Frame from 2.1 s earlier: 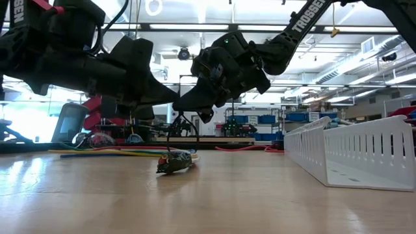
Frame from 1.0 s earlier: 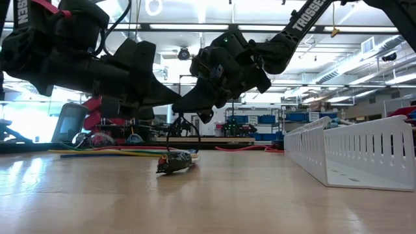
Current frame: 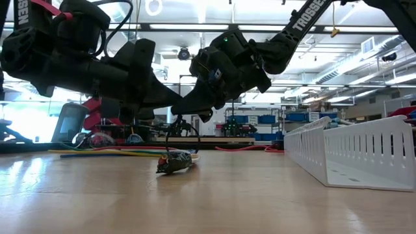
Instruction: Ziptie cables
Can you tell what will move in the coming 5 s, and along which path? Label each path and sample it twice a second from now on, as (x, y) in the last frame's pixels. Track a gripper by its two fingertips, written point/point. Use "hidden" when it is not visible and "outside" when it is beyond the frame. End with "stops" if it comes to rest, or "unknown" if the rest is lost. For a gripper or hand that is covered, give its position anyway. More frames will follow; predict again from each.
multicolored cable bundle: (151, 156) (151, 156) (151, 156) (148, 156) (141, 155) (141, 151) (142, 149) (140, 154) (139, 158) (141, 160) (142, 161)
black zip tie: (182, 131) (182, 130) (182, 130) (181, 126) (179, 118) (174, 107) (171, 101) (172, 105) (176, 107) (194, 107) (200, 95)
robot's left gripper: (181, 102)/(182, 101) (181, 102)/(181, 102) (181, 99)/(181, 99) (183, 88)/(183, 88) (177, 77)/(177, 77) (161, 68)/(161, 68) (145, 66)/(145, 66) (142, 67)/(142, 67) (148, 74)/(148, 74) (156, 94)/(156, 94) (163, 105)/(165, 103)
robot's right gripper: (171, 104)/(171, 104) (171, 105)/(171, 105) (172, 106)/(172, 107) (173, 108)/(173, 110) (175, 120)/(174, 122) (178, 127)/(177, 129) (179, 130)/(178, 132) (178, 131)/(177, 132) (177, 125)/(175, 130) (181, 98)/(179, 108) (217, 107)/(215, 116)

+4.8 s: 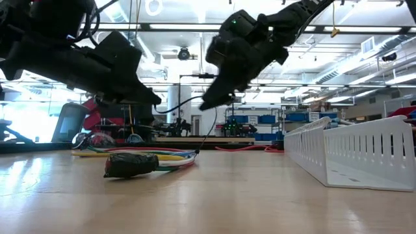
black zip tie: (203, 105) (196, 80) (196, 79) (201, 80) (205, 82) (206, 82) (203, 86) (199, 90) (196, 95) stops
white slotted cable duct: (339, 153) (339, 153) (339, 153) (339, 153) (339, 153) (339, 153) (329, 151) (315, 149) (302, 147) (293, 147) (285, 146)
robot's left gripper: (160, 101)/(161, 101) (166, 107)/(170, 104) (180, 105)/(182, 102) (191, 105)/(190, 105) (187, 119)/(184, 121) (180, 124)/(176, 126) (173, 130)/(169, 131) (169, 133)/(165, 134) (158, 139)/(155, 141) (148, 145)/(143, 146) (146, 145)/(140, 147)
robot's right gripper: (200, 95)/(198, 104) (225, 117)/(225, 124) (247, 130)/(249, 137) (270, 125)/(275, 130) (278, 112)/(282, 121) (296, 117)/(300, 123) (323, 124)/(327, 130) (326, 136)/(331, 136) (250, 141)/(254, 141) (244, 131)/(247, 131) (246, 116)/(249, 117)

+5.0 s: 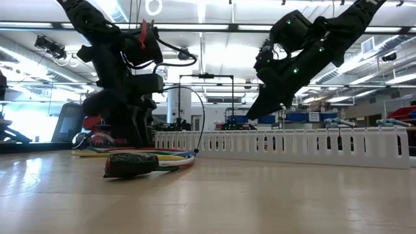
black zip tie: (196, 96) (198, 95) (192, 99) (190, 98) (190, 101) stops
robot's left gripper: (146, 145)/(140, 147) (142, 156)/(135, 158) (144, 156)/(138, 156) (143, 147)/(129, 147) (149, 159)/(135, 164) (146, 160)/(134, 165) (140, 162)/(128, 165) (134, 164)/(124, 166) (134, 163)/(124, 166) (132, 164)/(121, 166) (130, 164)/(118, 167)
robot's right gripper: (246, 116)/(249, 117) (246, 114)/(248, 116) (246, 114)/(248, 116) (246, 114)/(248, 116) (246, 113)/(248, 116) (247, 105)/(249, 109) (245, 75)/(246, 82) (225, 56)/(227, 67) (210, 106)/(218, 114) (168, 124)/(183, 133) (161, 149)/(179, 155)

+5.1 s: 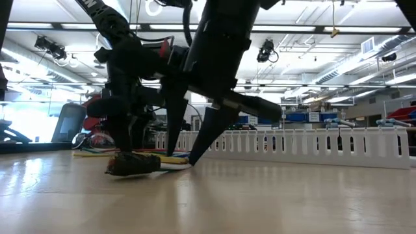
multicolored cable bundle: (141, 160) (192, 157) (207, 159) (207, 159) (205, 159) (208, 160) (210, 160) stops
black zip tie: (190, 105) (200, 111) (202, 106) stops
robot's left gripper: (130, 164)/(117, 167) (127, 165)/(114, 167) (119, 166)/(104, 168) (120, 166)/(105, 168) (120, 165)/(106, 168) (121, 165)/(107, 168) (122, 165)/(107, 168) (125, 164)/(110, 167) (123, 164)/(115, 166) (121, 165)/(118, 165) (124, 156)/(123, 157)
robot's right gripper: (161, 158)/(181, 164) (236, 169)/(251, 168) (231, 130)/(246, 132) (234, 134)/(252, 137) (240, 161)/(259, 163) (261, 182)/(278, 183) (264, 185)/(266, 185) (259, 184)/(261, 184) (258, 183)/(259, 183) (257, 183)/(259, 183) (257, 172)/(258, 172)

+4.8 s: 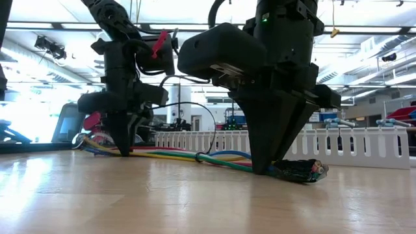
multicolored cable bundle: (212, 159) (213, 159) (213, 145) (231, 109) (251, 103) (257, 115) (263, 124) (265, 122) (263, 128) (261, 133) (260, 135)
black zip tie: (202, 107) (203, 105) (202, 101) (215, 68) (229, 56) (237, 63) (243, 70) (245, 69) (254, 66) (262, 64) (263, 64)
robot's left gripper: (121, 163)/(118, 163) (122, 154)/(122, 155) (118, 148)/(117, 148) (146, 116)/(146, 116) (162, 109)/(161, 109) (169, 119)/(168, 119) (170, 118)/(168, 119) (170, 118)/(169, 118) (172, 118)/(171, 118) (170, 118)/(169, 118) (164, 120)/(158, 121)
robot's right gripper: (257, 183)/(259, 183) (260, 165)/(262, 165) (276, 143)/(278, 143) (303, 88)/(304, 88) (343, 86)/(343, 86) (360, 112)/(360, 111) (361, 124)/(361, 122) (373, 117)/(372, 112) (370, 119)/(368, 109) (349, 77)/(354, 73) (378, 62)/(384, 60)

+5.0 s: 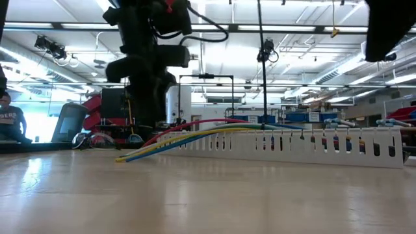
multicolored cable bundle: (260, 135) (260, 135) (260, 135) (260, 135) (260, 135) (257, 134) (257, 133) (261, 133) (256, 133) (251, 133) (247, 132)
black zip tie: (263, 64) (264, 64) (263, 64) (261, 64) (259, 64) (258, 64) (268, 72) (290, 90) (290, 95) (290, 101) (289, 109)
robot's left gripper: (164, 120)/(158, 121) (160, 134)/(153, 136) (169, 142)/(167, 139) (167, 162)/(164, 159) (164, 163)/(163, 163) (160, 163)/(160, 163) (163, 135)/(162, 135) (174, 119)/(173, 119) (177, 116)/(177, 116) stops
robot's right gripper: (378, 62)/(384, 60) (410, 45)/outside (411, 44)/outside (408, 44)/(415, 46) (407, 44)/(414, 46) (407, 44)/(414, 46) (406, 57)/(414, 58) (377, 61)/(385, 64) (304, 50)/(314, 58) (298, 97)/(309, 102) (316, 136)/(323, 136)

